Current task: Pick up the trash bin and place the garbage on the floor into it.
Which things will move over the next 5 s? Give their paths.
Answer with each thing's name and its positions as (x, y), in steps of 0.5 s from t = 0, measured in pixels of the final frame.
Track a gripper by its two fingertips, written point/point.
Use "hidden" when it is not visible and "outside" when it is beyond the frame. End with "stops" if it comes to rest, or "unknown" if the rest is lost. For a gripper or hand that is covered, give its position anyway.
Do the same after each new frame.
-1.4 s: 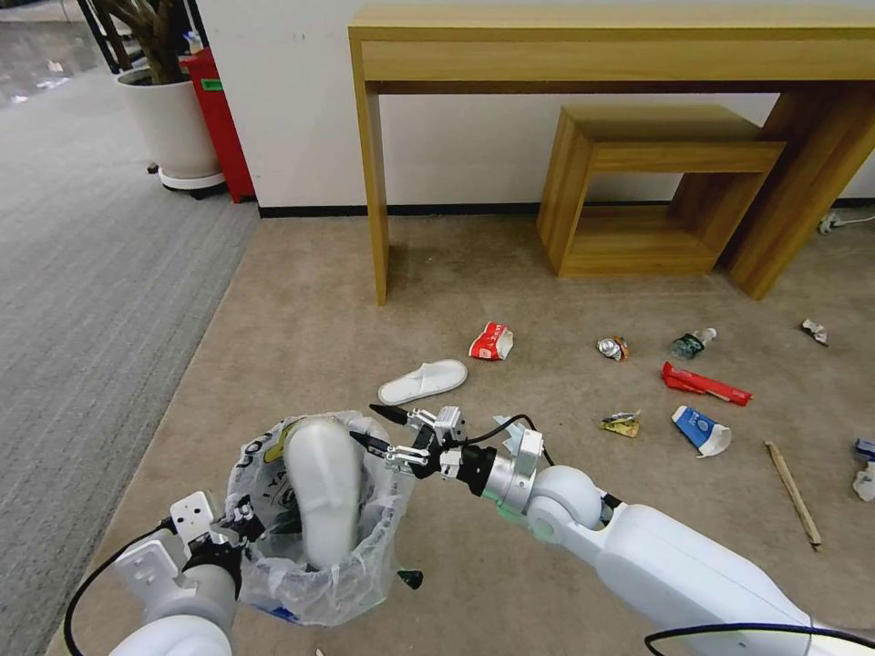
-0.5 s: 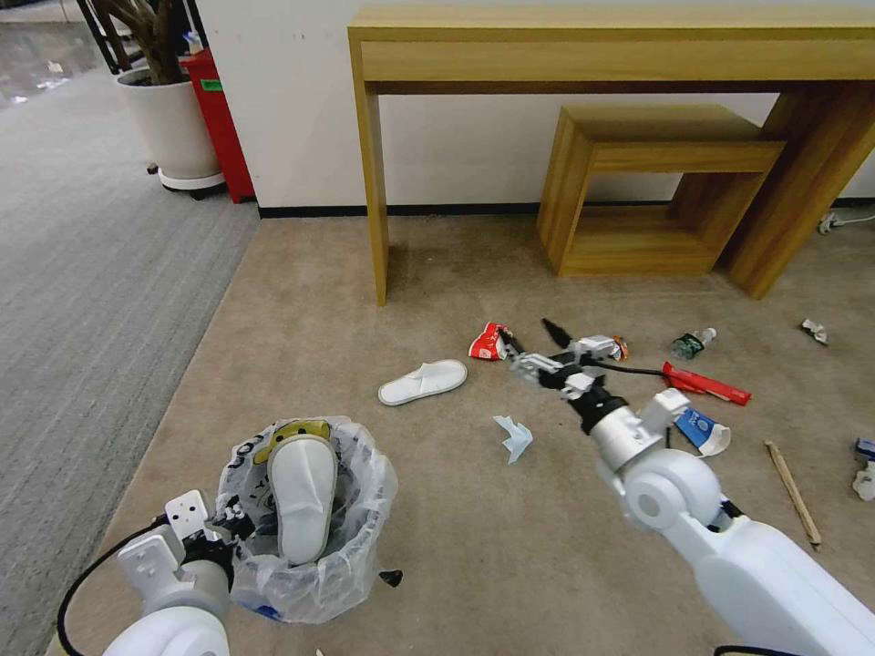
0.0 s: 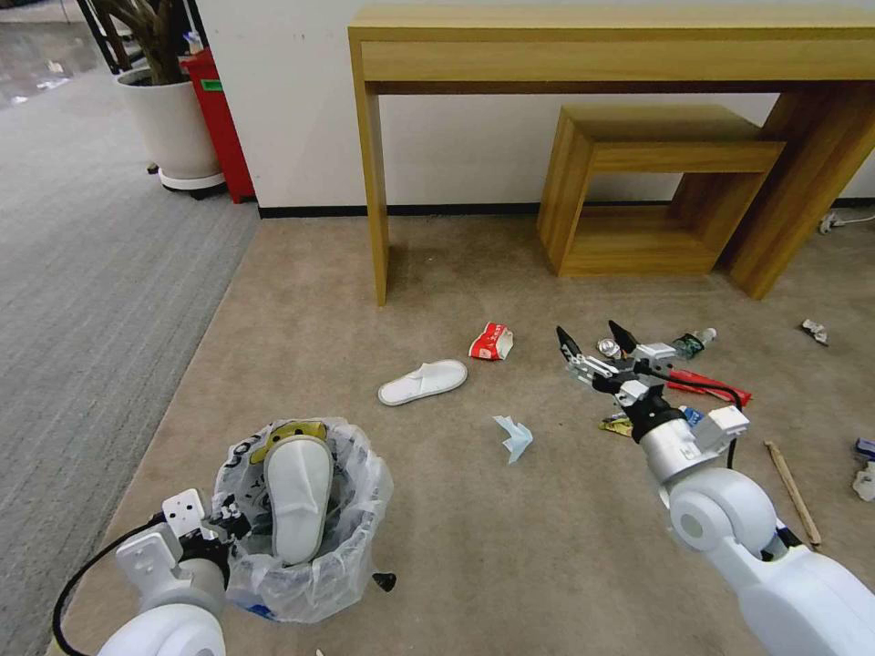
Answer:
light blue face mask: (514, 439) (517, 451) (520, 464) (522, 477) (524, 493) (525, 499) (525, 499) (523, 498) (521, 497) (519, 494) (514, 476)
white slipper: (424, 383) (424, 392) (424, 402) (424, 411) (424, 424) stops
crushed red paper cup: (491, 342) (493, 350) (494, 358) (496, 366) (498, 377) stops
robot's right gripper: (611, 325)/(559, 331) (628, 341)/(575, 345) (624, 346)/(571, 350) (620, 347)/(567, 352) (620, 363)/(566, 364) (630, 466)/(575, 467) (602, 505)/(552, 513) (572, 503)/(527, 515) (549, 498)/(504, 510) (535, 499)/(505, 508) (529, 470)/(523, 472)

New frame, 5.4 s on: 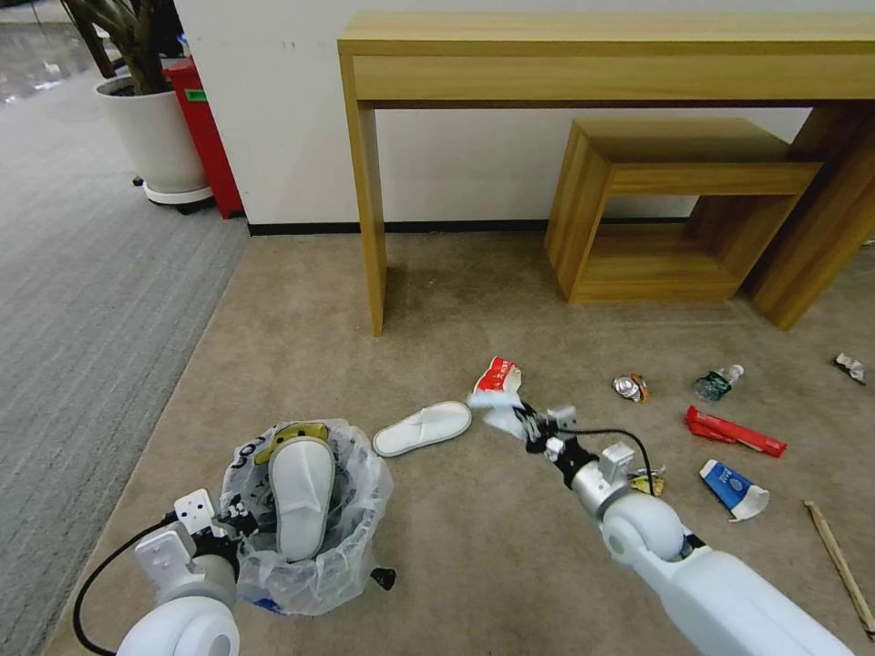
trash bin with plastic liner: (308, 518) (308, 512) (301, 509) (297, 507) (297, 506) (298, 505) (300, 504) (299, 505) (295, 508) stops
light blue face mask: (499, 414) (405, 353) (342, 409) (316, 462) (324, 480) (326, 495) (323, 504) (320, 506) (316, 509) stops
robot's left gripper: (238, 499)/(239, 499) (236, 494)/(237, 493) (226, 489)/(227, 489) (226, 489)/(227, 489) (225, 490)/(226, 489) (229, 488)/(230, 488) (230, 487)/(231, 486) (230, 489)/(231, 488) (219, 491)/(220, 491) stops
robot's right gripper: (510, 399)/(509, 399) (420, 339)/(420, 339) (348, 395)/(347, 395) (329, 455)/(329, 455) (337, 456)/(323, 477) (357, 456)/(326, 509) (359, 431)/(325, 482) (390, 366)/(347, 398) (540, 308)/(491, 317) (620, 312)/(566, 314) (611, 318)/(558, 321)

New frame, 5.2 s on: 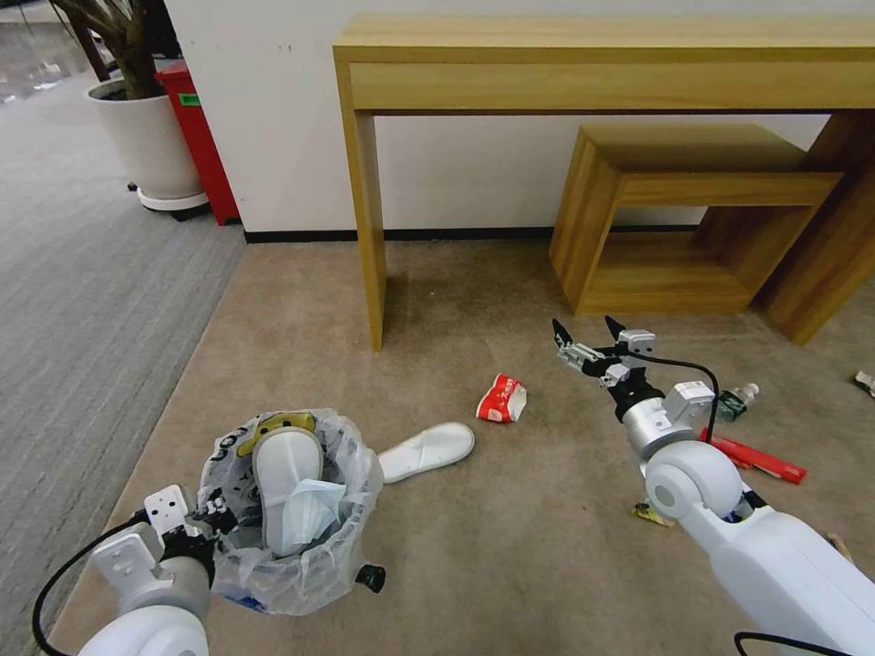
trash bin with plastic liner: (291, 511) (292, 511) (272, 513) (251, 515) (249, 514) (259, 513) (261, 514) (262, 514) (264, 512) (266, 511) (269, 508)
white slipper: (288, 491) (290, 491) (269, 494) (248, 497) (244, 497) (255, 497) (257, 497) (258, 496) (260, 494) (262, 492) (265, 489)
light blue face mask: (312, 514) (314, 514) (294, 515) (273, 517) (271, 516) (281, 516) (282, 517) (283, 516) (285, 514) (288, 512) (291, 509)
white slipper: (424, 452) (424, 469) (424, 475) (424, 477) stops
crushed red paper cup: (502, 399) (504, 414) stops
robot's left gripper: (218, 493)/(219, 492) (220, 492)/(221, 492) (211, 494)/(212, 494) (166, 502)/(167, 501) (176, 499)/(177, 499) (186, 499)/(186, 498) (188, 502)/(188, 502) (189, 501)/(190, 500) (190, 498)/(190, 497) (192, 494)/(192, 494) (198, 490)/(199, 489)
robot's right gripper: (606, 319)/(554, 322) (600, 320)/(548, 324) (597, 324)/(545, 329) (596, 328)/(544, 333) (582, 358)/(532, 362) (533, 422)/(487, 412) (462, 448)/(418, 434) (463, 466)/(420, 452) (458, 472)/(417, 458) (452, 470)/(413, 459) (451, 470)/(430, 464)

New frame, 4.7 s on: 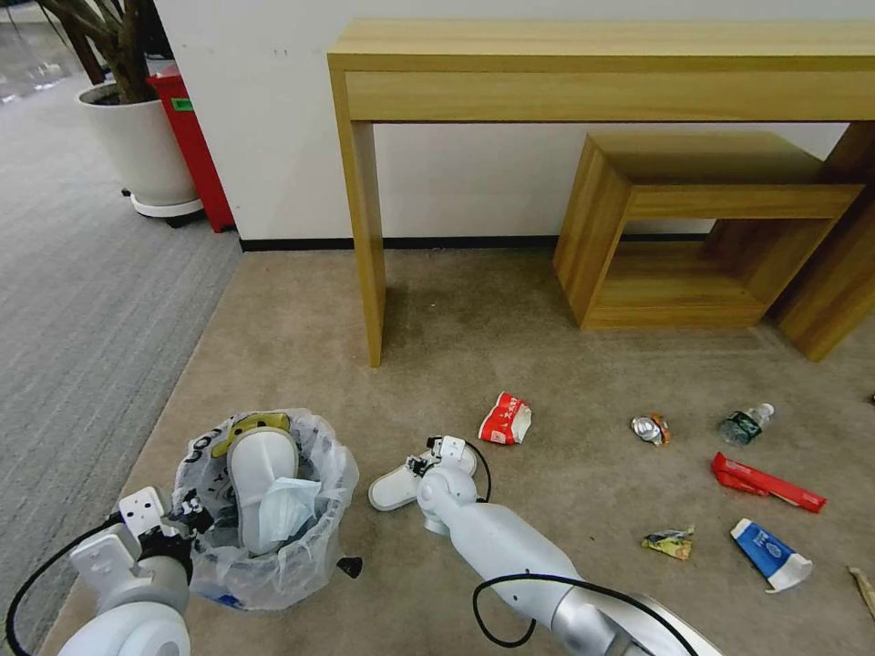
trash bin with plastic liner: (267, 510) (271, 506) (274, 503) (271, 505) (273, 506) (277, 502) (278, 498) stops
white slipper: (262, 491) (267, 488) (270, 486) (267, 488) (270, 488) (274, 484) (275, 479) stops
light blue face mask: (288, 511) (292, 508) (294, 506) (292, 508) (295, 507) (299, 504) (300, 500) stops
white slipper: (424, 477) (434, 479) (443, 480) (455, 439) (453, 351) (392, 324) (347, 371) (332, 401) (314, 427) (298, 448) (287, 465)
robot's left gripper: (193, 494)/(194, 493) (199, 489)/(200, 488) (201, 488)/(202, 488) (198, 491)/(199, 491) (203, 491)/(204, 490) (204, 486)/(205, 486) (205, 483)/(206, 482) stops
robot's right gripper: (447, 467)/(416, 458) (455, 472)/(439, 468) (459, 471)/(458, 471) (471, 432)/(471, 432) (473, 325)/(473, 325) (394, 301)/(393, 301) (363, 366)/(363, 366) (345, 385)/(345, 385) (328, 414)/(328, 415) (301, 441)/(301, 441) (292, 466)/(292, 466)

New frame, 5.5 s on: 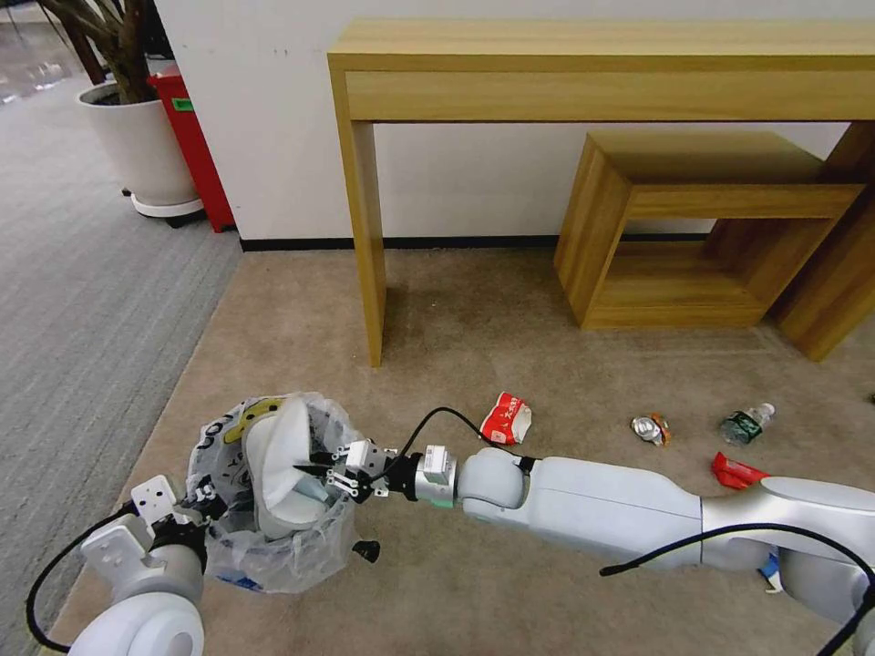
trash bin with plastic liner: (278, 493) (272, 495) (267, 496) (267, 500) (267, 506) (268, 508) (269, 510) (269, 510) (269, 508) (267, 507) (246, 512)
white slipper: (278, 476) (270, 478) (265, 479) (263, 483) (262, 488) (262, 489) (263, 488) (264, 487) (264, 486) (262, 485) (243, 492)
white slipper: (291, 465) (268, 456) (262, 453) (261, 457) (261, 461) (262, 463) (264, 464) (265, 464) (265, 463) (264, 462) (243, 466)
crushed red paper cup: (506, 420) (506, 420) (506, 420) (506, 420) (506, 420) (504, 420) (503, 420) (482, 418) (438, 416) (414, 417) (414, 417)
robot's left gripper: (207, 480)/(208, 479) (202, 482)/(203, 482) (196, 483)/(197, 483) (193, 487)/(194, 486) (192, 491)/(192, 490) (189, 491)/(191, 491) (194, 487)/(195, 487) (195, 487)/(196, 486) (195, 486)/(196, 486) (192, 486)/(193, 485) (170, 494)/(171, 493)
robot's right gripper: (301, 459)/(297, 469) (296, 429)/(278, 475) (312, 410)/(284, 475) (325, 374)/(289, 431) (489, 300)/(440, 315) (610, 322)/(555, 324) (653, 346)/(595, 344) (653, 345)/(595, 343) (649, 344)/(592, 343) (648, 345)/(591, 343) (643, 348)/(586, 348)

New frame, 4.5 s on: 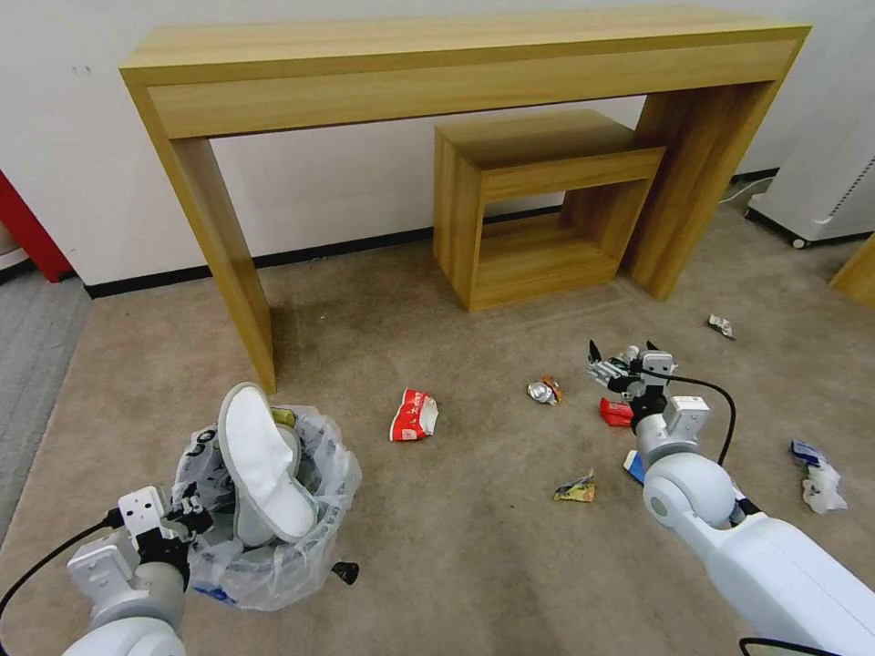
trash bin with plastic liner: (267, 507) (246, 512) (240, 512) (238, 511) (238, 511) (242, 511) (247, 511) (248, 508) stops
white slipper: (262, 485) (243, 492) (237, 492) (235, 491) (235, 491) (239, 492) (245, 491) (245, 487) stops
white slipper: (264, 462) (243, 466) (237, 466) (234, 465) (234, 466) (241, 467) (245, 466) stops
crushed red paper cup: (414, 417) (414, 417) (413, 430) (412, 446) (412, 452) (412, 452) (412, 452) (412, 452) (412, 452) (419, 442) (431, 423)
robot's left gripper: (192, 486)/(193, 485) (170, 494)/(171, 493) (156, 495)/(157, 494) (158, 493)/(159, 493) (161, 494)/(162, 494) (170, 494)/(171, 494) (176, 491)/(176, 491) (171, 491)/(172, 491) (174, 488)/(175, 488) (176, 484)/(177, 483) (180, 480)/(181, 480)
robot's right gripper: (648, 345)/(591, 343) (643, 348)/(586, 348) (636, 351)/(580, 351) (631, 350)/(576, 351) (620, 354)/(565, 354) (569, 398)/(520, 390) (494, 427)/(449, 417) (464, 446)/(421, 439) (459, 456)/(416, 452) (438, 458)/(409, 456) (437, 459)/(431, 459)

